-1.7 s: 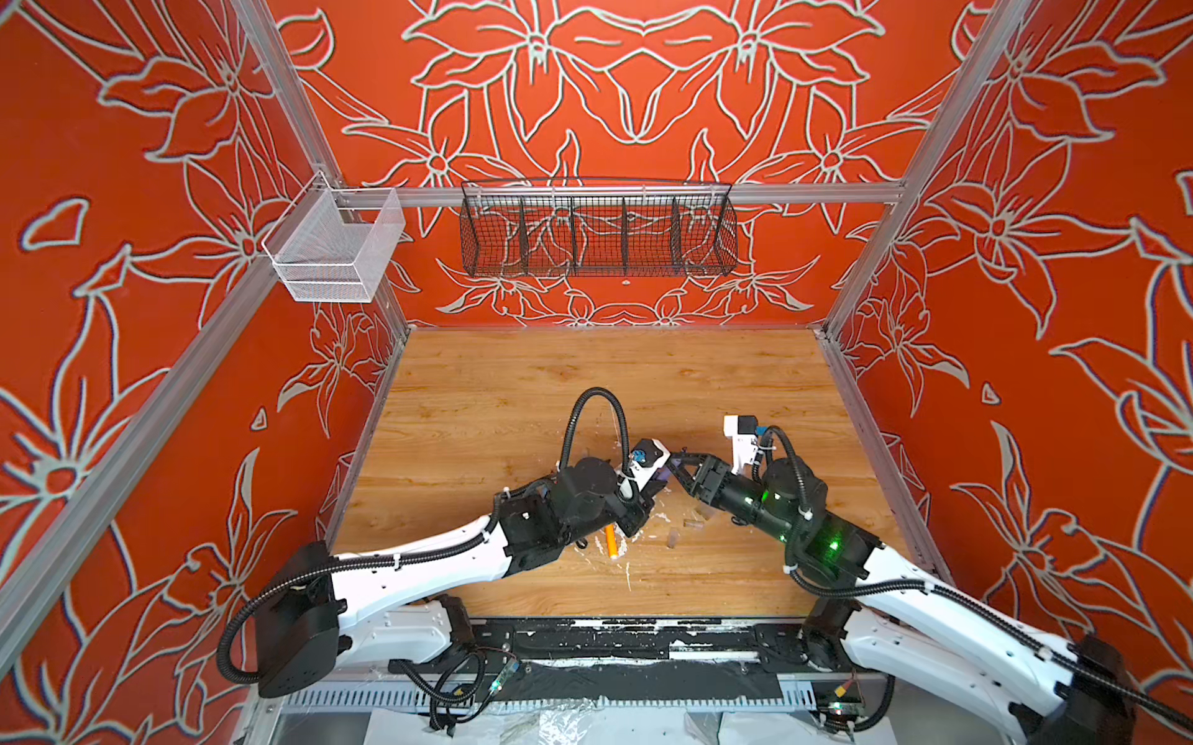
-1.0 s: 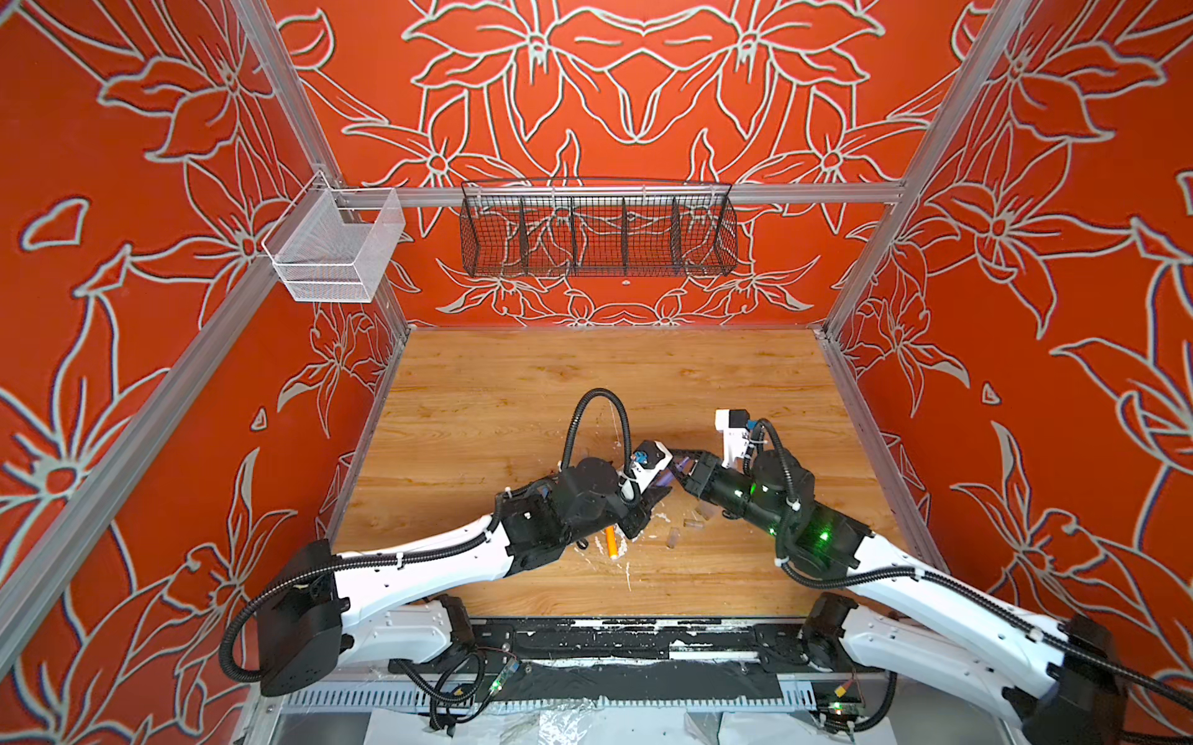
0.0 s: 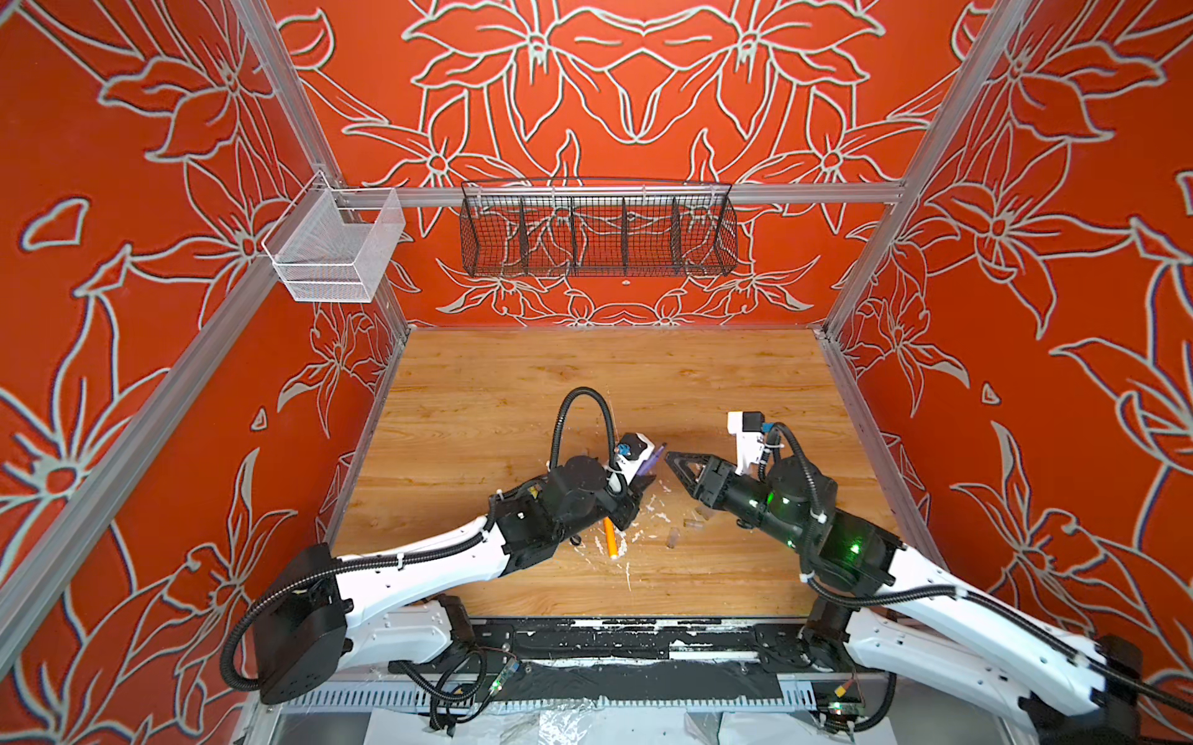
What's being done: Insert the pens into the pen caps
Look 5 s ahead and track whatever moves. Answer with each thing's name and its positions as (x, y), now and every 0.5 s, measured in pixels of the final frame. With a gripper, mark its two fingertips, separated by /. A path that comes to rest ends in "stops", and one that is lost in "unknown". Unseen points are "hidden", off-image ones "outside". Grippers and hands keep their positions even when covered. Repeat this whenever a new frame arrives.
purple pen: (645, 467) (619, 446) (606, 439) (598, 435) (591, 432) (593, 432) (596, 435) (613, 449) (628, 467) stops
clear pen cap: (673, 540) (673, 540) hidden hidden hidden hidden hidden hidden (677, 452) (668, 435) (660, 431)
left gripper: (639, 469)/(654, 477) (611, 449)/(626, 455) (599, 443)/(615, 448) (592, 441)/(608, 446) (585, 440)/(602, 443) (586, 440)/(604, 444) (591, 442)/(607, 447) (607, 456)/(625, 461) (623, 473)/(645, 481) stops
right gripper: (667, 453)/(667, 460) (683, 498)/(681, 507) (675, 512)/(675, 527) (661, 519)/(665, 540) (649, 526)/(655, 551) (645, 530)/(650, 547) (648, 530)/(652, 542) (665, 506)/(666, 517) (676, 441)/(673, 448) (670, 425)/(666, 431) (664, 418)/(658, 426)

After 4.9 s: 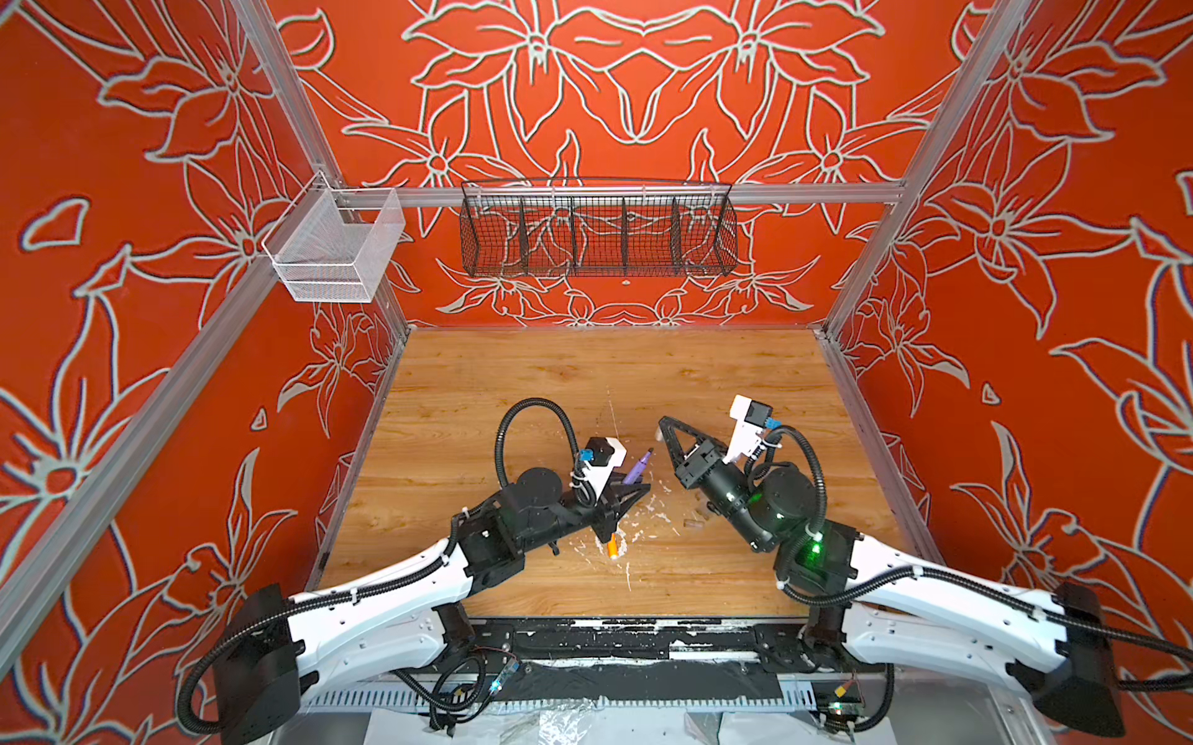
purple pen: (634, 473) (629, 472) (625, 472) (621, 471) (616, 477) (611, 480) (609, 471) (615, 477) (615, 477) (615, 477) (618, 467)
clear pen cap: (662, 430) (654, 435) (646, 439) (638, 443) (632, 449) (627, 452) (623, 445) (630, 451) (630, 451) (631, 451) (637, 441)
right gripper: (665, 417)/(660, 425) (657, 423)/(652, 430) (648, 430)/(644, 436) (639, 436)/(636, 441) (635, 441)/(630, 447) (637, 451)/(628, 457) (657, 466)/(636, 475) (656, 437)/(633, 439) (631, 434)/(610, 437) (626, 431)/(612, 435) (629, 419)/(618, 423)

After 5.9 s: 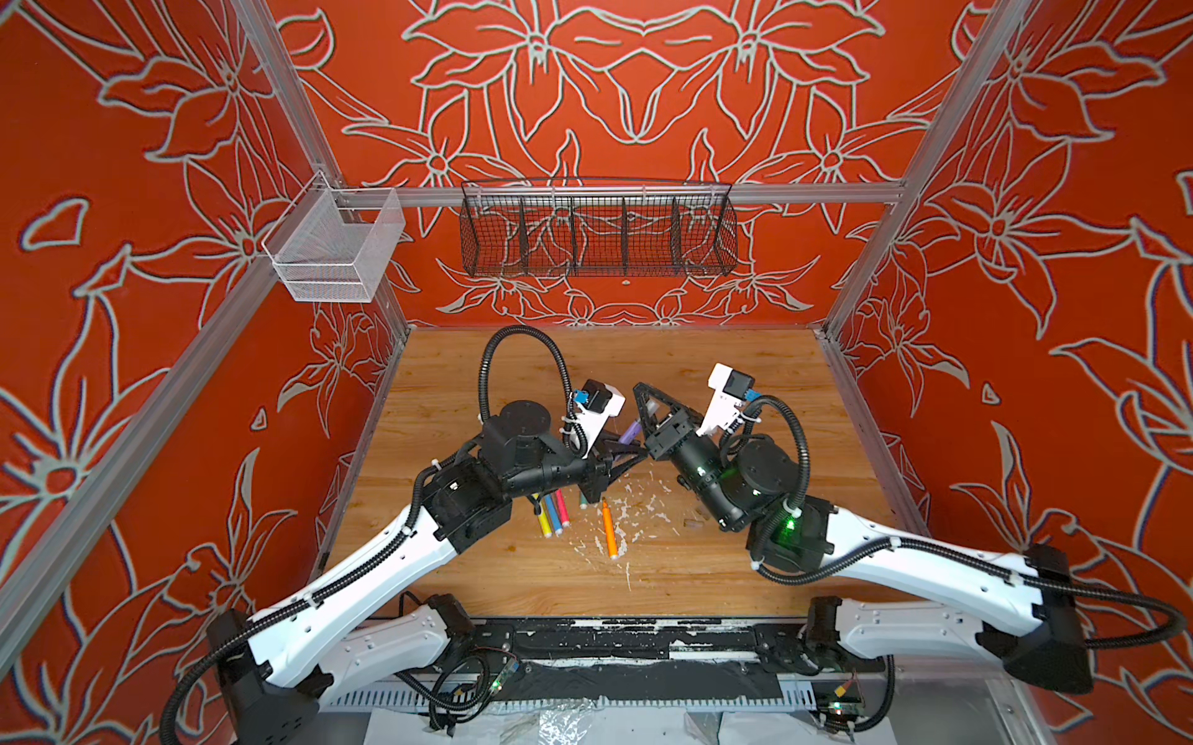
purple pen: (626, 438) (617, 427) hidden hidden hidden (572, 494) (572, 494) (572, 494) (572, 494) (572, 494) hidden
clear pen cap: (651, 412) (626, 400) hidden hidden hidden hidden hidden (570, 469) (570, 469) (570, 469) hidden
left gripper: (624, 443)/(647, 451) (613, 436)/(634, 441) (608, 479)/(623, 482) (580, 491)/(595, 493) (570, 496)/(587, 497) (566, 496)/(589, 498) (582, 516)/(609, 517) (599, 534)/(623, 534) (603, 533)/(620, 533) (621, 518)/(633, 518) (652, 476)/(665, 480)
right gripper: (641, 384)/(634, 389) (721, 412)/(688, 413) (748, 443)/(740, 467) (757, 454)/(751, 478) (761, 457)/(754, 481) (761, 458)/(754, 481) (761, 458)/(753, 481) (761, 458)/(753, 481) (761, 458)/(753, 481) (761, 457)/(754, 480) (755, 449)/(748, 465)

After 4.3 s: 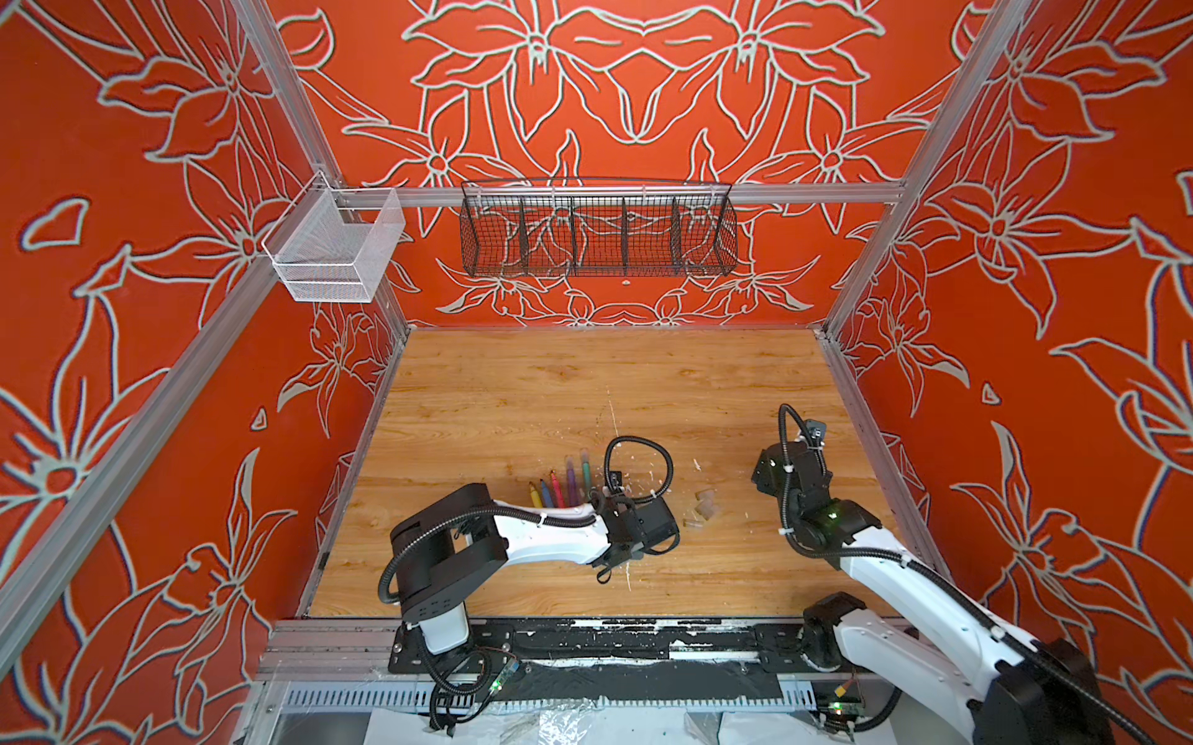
orange pen: hidden hidden (664, 456) (666, 465) (667, 467) (662, 471) (643, 462) (622, 447) (614, 444) stops
left gripper: (606, 533)/(617, 533) (651, 488)/(664, 490) (654, 464)/(667, 470) (655, 470)/(668, 478) (657, 474)/(670, 482) (656, 476)/(671, 487) (637, 467)/(654, 476) (614, 454)/(633, 459) (608, 452)/(626, 455) stops
right gripper: (761, 458)/(753, 481) (762, 454)/(755, 479) (725, 450)/(720, 456) (669, 464)/(664, 472) (667, 456)/(662, 464) (666, 458)/(659, 470) (674, 469)/(667, 479) (685, 479)/(680, 487) (686, 503)/(683, 518) (685, 527)/(683, 551) (670, 518)/(669, 543)

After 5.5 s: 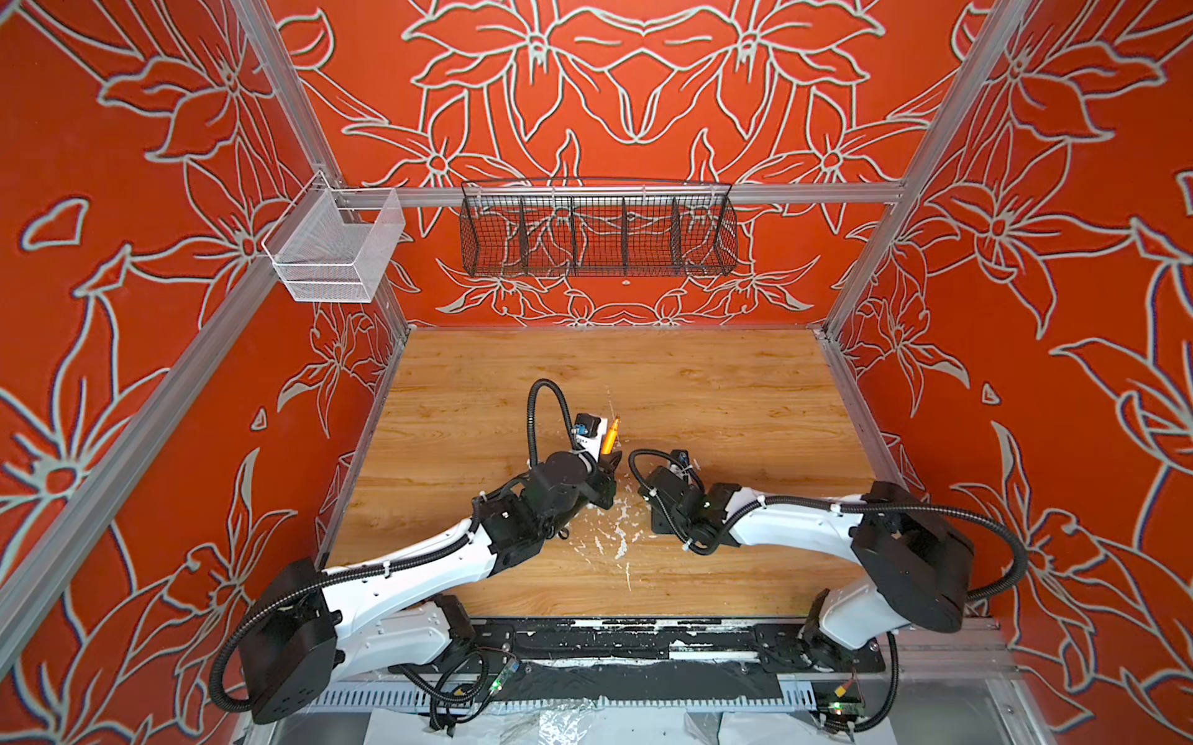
orange pen: (608, 443) (608, 442) (607, 444) (610, 450) (621, 463) (638, 465) (651, 449) (662, 462) stops
clear pen cap: hidden hidden hidden hidden hidden hidden (721, 413) (699, 417) (689, 419) (682, 422) (677, 427)
left gripper: (602, 451)/(621, 454) (602, 450)/(620, 453) (601, 451)/(619, 455) (605, 458)/(625, 462) (616, 470)/(638, 474) (633, 473)/(655, 477) (646, 459)/(672, 463) (656, 471)/(680, 477) stops
right gripper: (656, 508)/(656, 533) (655, 513)/(657, 532) (655, 518)/(657, 531) (671, 499)/(672, 510) (693, 461)/(692, 469) (713, 418)/(709, 426) (722, 400)/(718, 407) (701, 404)/(695, 410) (691, 406)/(685, 412) (684, 411)/(679, 416) (680, 416)/(674, 422)

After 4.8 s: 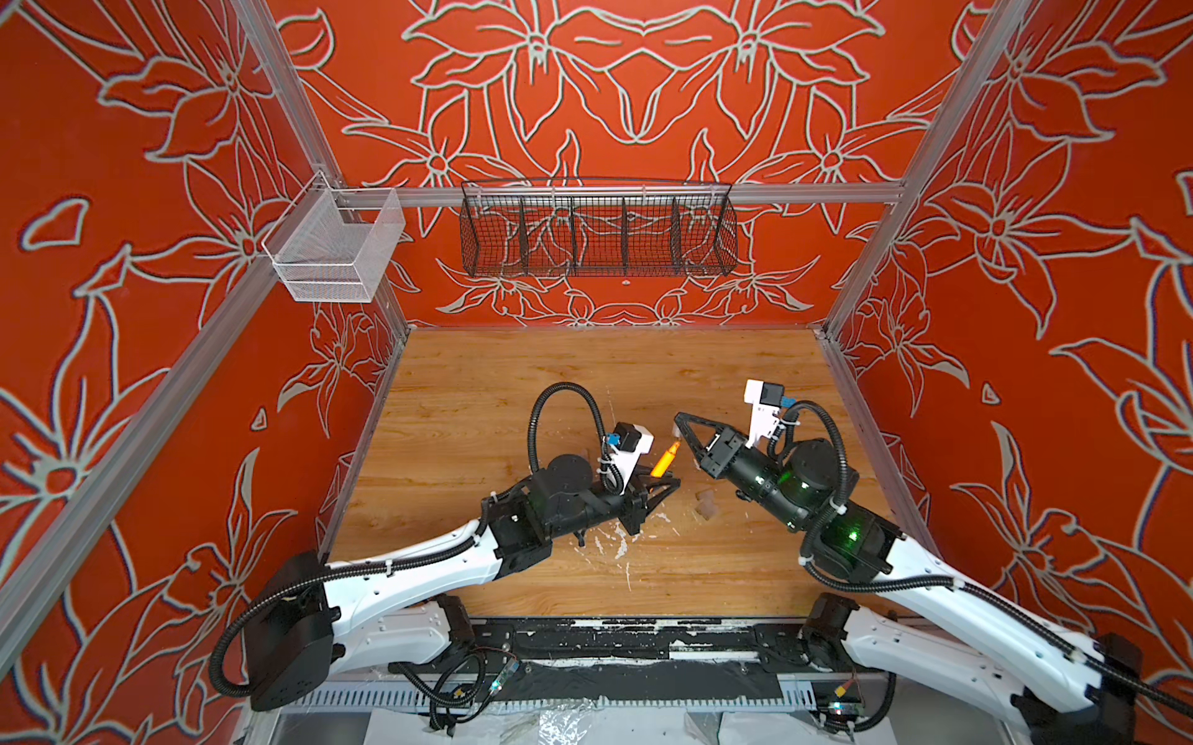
orange pen: (662, 466) (659, 467) (656, 468) (652, 469) (647, 469) (638, 458) (636, 456) (636, 462) (638, 460) (634, 458) (630, 434)
clear pen cap: (678, 425) (676, 430) (674, 436) (671, 441) (664, 443) (654, 428) (651, 427) (654, 434) (658, 432) (656, 430) (654, 408)
left gripper: (656, 475)/(680, 482) (654, 476)/(678, 482) (651, 476)/(675, 482) (649, 477)/(673, 482) (643, 479)/(667, 484) (632, 467)/(654, 471) (632, 466)/(658, 469) (634, 469)/(660, 473) (634, 469)/(660, 473) (632, 466)/(658, 469) (628, 441)/(651, 447)
right gripper: (680, 413)/(675, 419) (678, 420)/(673, 425) (677, 426)/(671, 431) (675, 432)/(669, 438) (667, 432)/(662, 438) (651, 464)/(634, 471) (695, 443)/(667, 451) (673, 413)/(649, 413) (654, 415)/(638, 417) (645, 412)/(634, 415) (643, 384)/(636, 389)

